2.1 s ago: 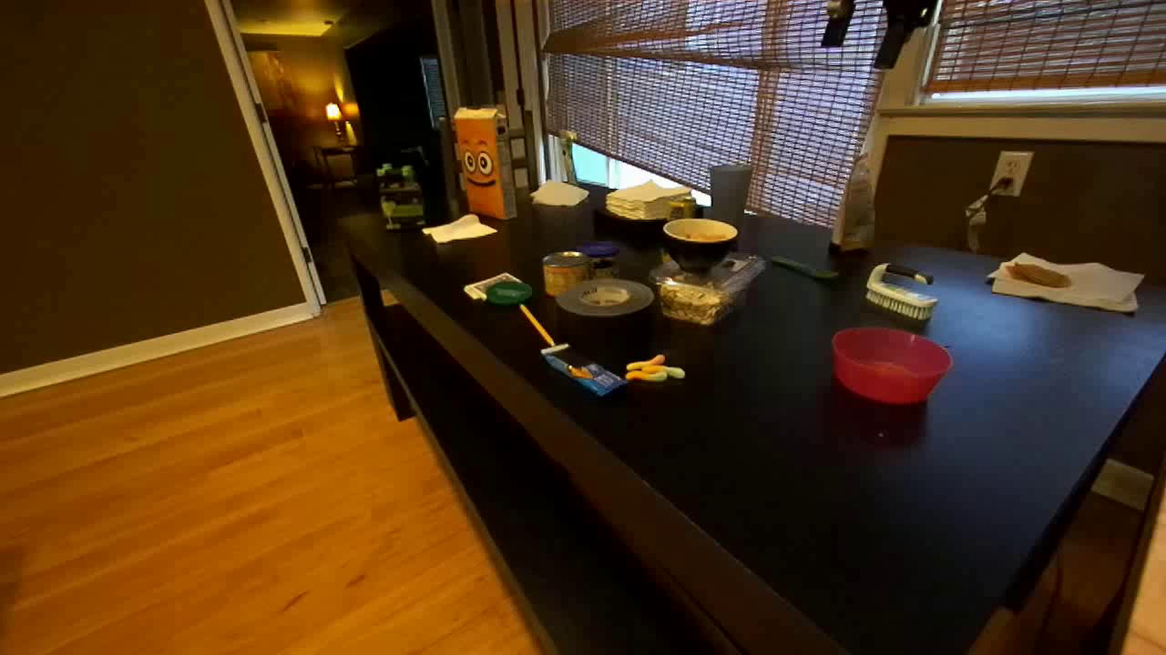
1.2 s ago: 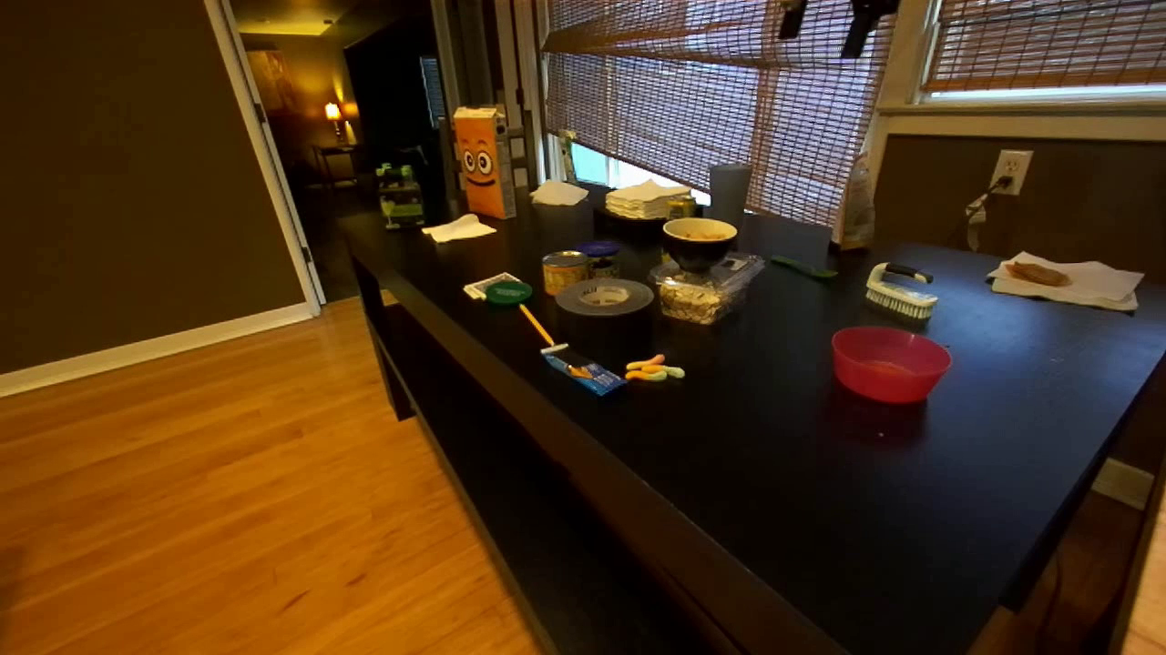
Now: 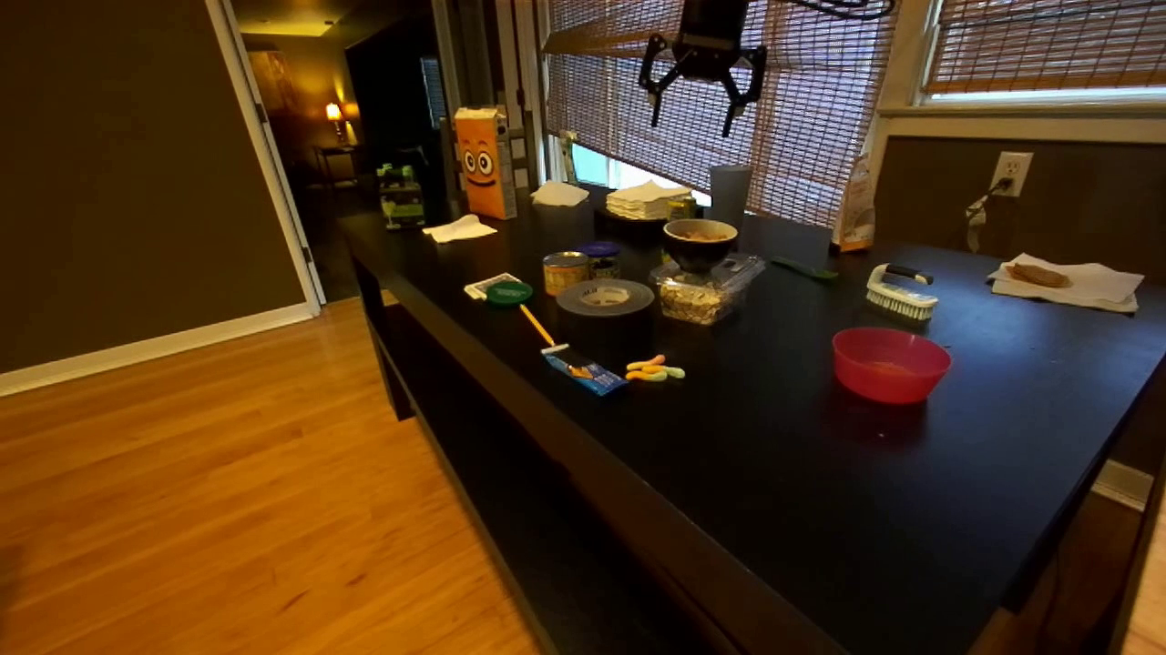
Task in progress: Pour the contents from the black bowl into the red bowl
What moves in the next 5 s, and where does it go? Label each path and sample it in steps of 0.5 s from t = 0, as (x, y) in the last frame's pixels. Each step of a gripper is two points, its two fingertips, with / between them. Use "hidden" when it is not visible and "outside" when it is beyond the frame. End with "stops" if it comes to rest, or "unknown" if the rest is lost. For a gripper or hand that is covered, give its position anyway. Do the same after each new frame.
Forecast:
black bowl: (700, 244) (700, 244) (700, 244) (700, 244) (700, 244) (700, 244) (700, 243) (701, 242) (720, 246) (767, 275) (827, 310)
brown cereal pieces: (700, 238) (700, 238) (700, 238) (700, 238) (700, 238) (700, 238) (700, 238) (701, 238) (720, 245) (767, 275) (827, 310)
gripper: (723, 137)/(658, 128) (701, 156)/(638, 153) (690, 186)/(631, 187) (684, 210)/(629, 211) (681, 227)/(632, 229) (675, 238)/(641, 239) (668, 241)/(656, 242) (669, 235)/(664, 236) (687, 231)/(681, 231) (718, 257)/(712, 256) (788, 294)/(782, 293)

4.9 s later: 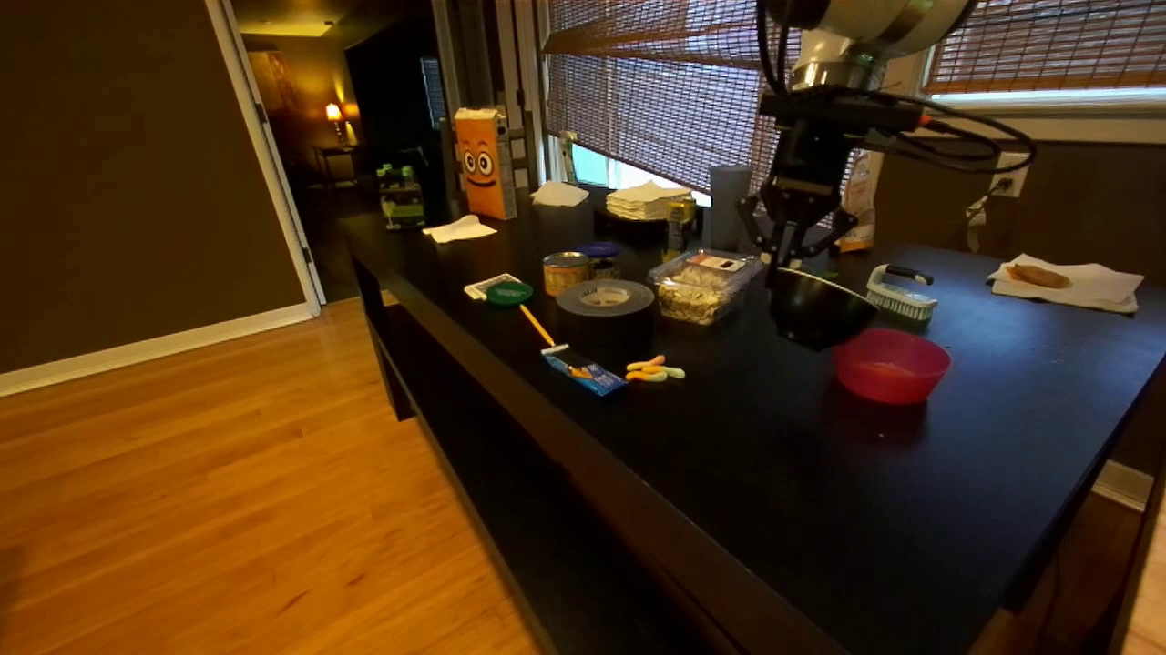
black bowl: (822, 309) (862, 315) (865, 318) (886, 320) (907, 315) (917, 297) (913, 290) (906, 291) (898, 292) stops
brown cereal pieces: (822, 309) (862, 315) (865, 318) (886, 321) (907, 317) (916, 301) (911, 297) (903, 300) (895, 305) (891, 309) (889, 313)
gripper: (778, 290)/(771, 289) (815, 296)/(808, 295) (819, 301)/(812, 299) (840, 304)/(833, 302) (862, 300)/(855, 298) (870, 281)/(863, 280) (868, 276)/(861, 274) stops

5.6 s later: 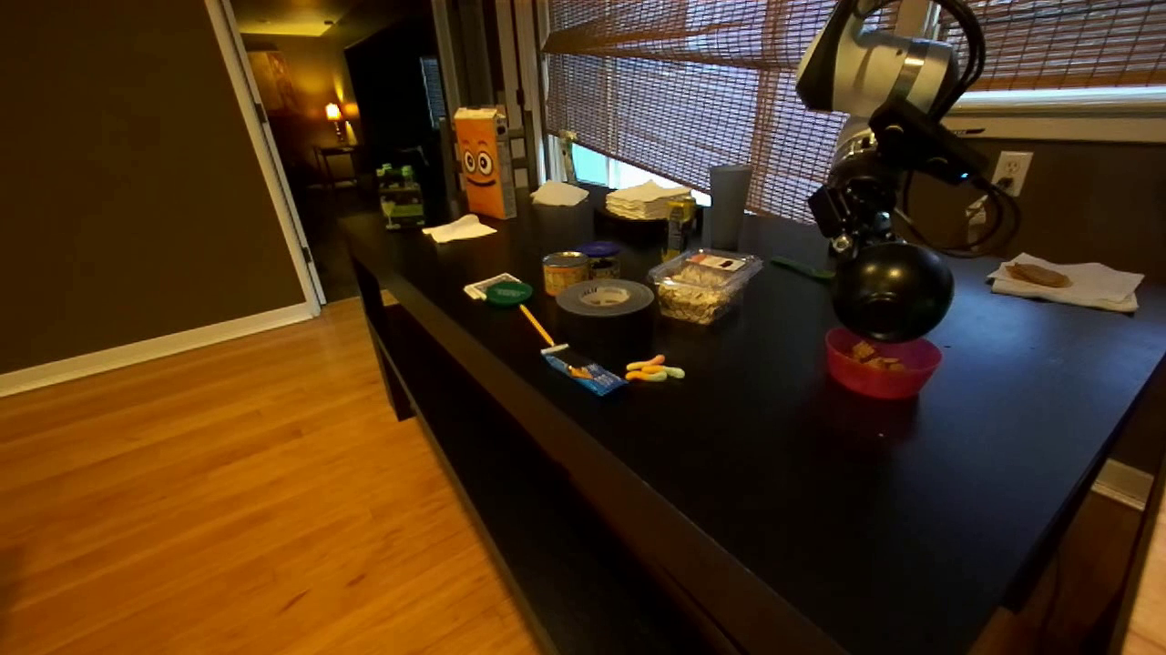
black bowl: (893, 291) (887, 290) (882, 288) (878, 285) (880, 278) (883, 271) (887, 271) (869, 264) (847, 262) (827, 261) (817, 263)
brown cereal pieces: (887, 318) (884, 329) (882, 340) (880, 348) stops
gripper: (861, 275)/(855, 271) (853, 268)/(848, 264) (846, 267)/(841, 262) (856, 263)/(851, 258) (859, 252)/(855, 247) (857, 245)/(853, 240) (861, 244)/(856, 239) (837, 244)/(832, 240) (812, 244)/(807, 241) (787, 245)/(781, 242) (783, 241)/(778, 239)

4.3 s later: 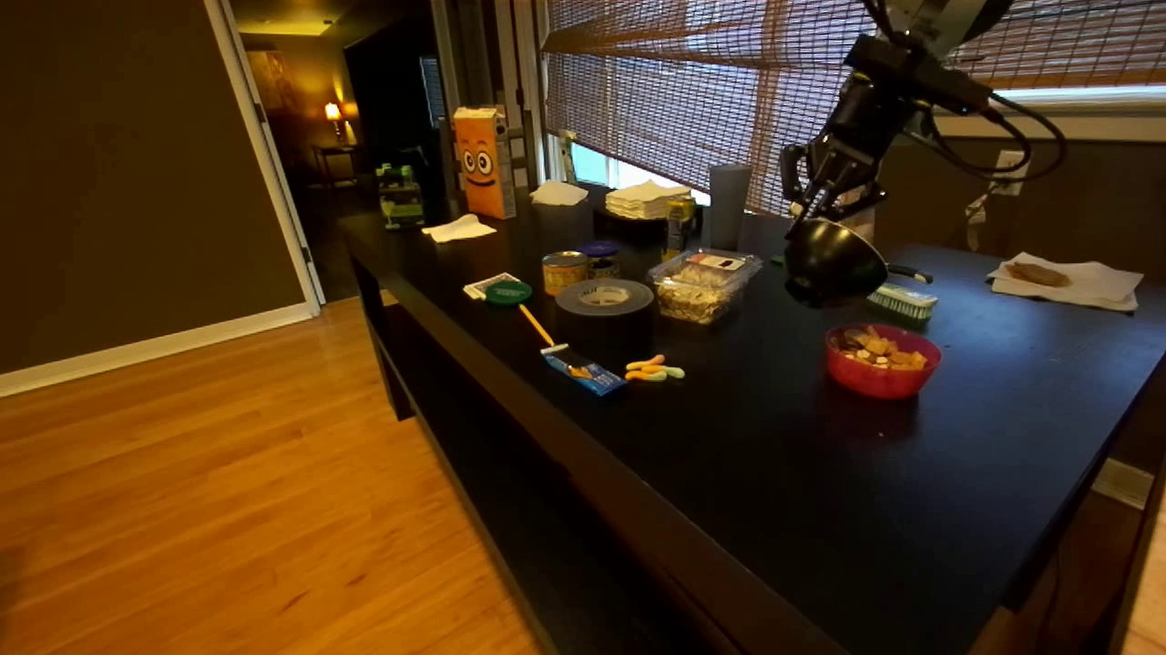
black bowl: (834, 262) (818, 260) (821, 267) (829, 277) (829, 281) (817, 278) (805, 276) (794, 289) (783, 307) (775, 312) (772, 311)
gripper: (801, 245)/(796, 242) (779, 242)/(773, 240) (799, 261)/(794, 259) (808, 276)/(802, 274) (788, 266)/(783, 266) (774, 270)/(768, 271) (764, 276)/(759, 277) (767, 295)/(762, 297) (749, 312)/(745, 314) (748, 314)/(742, 316) (752, 285)/(715, 290)

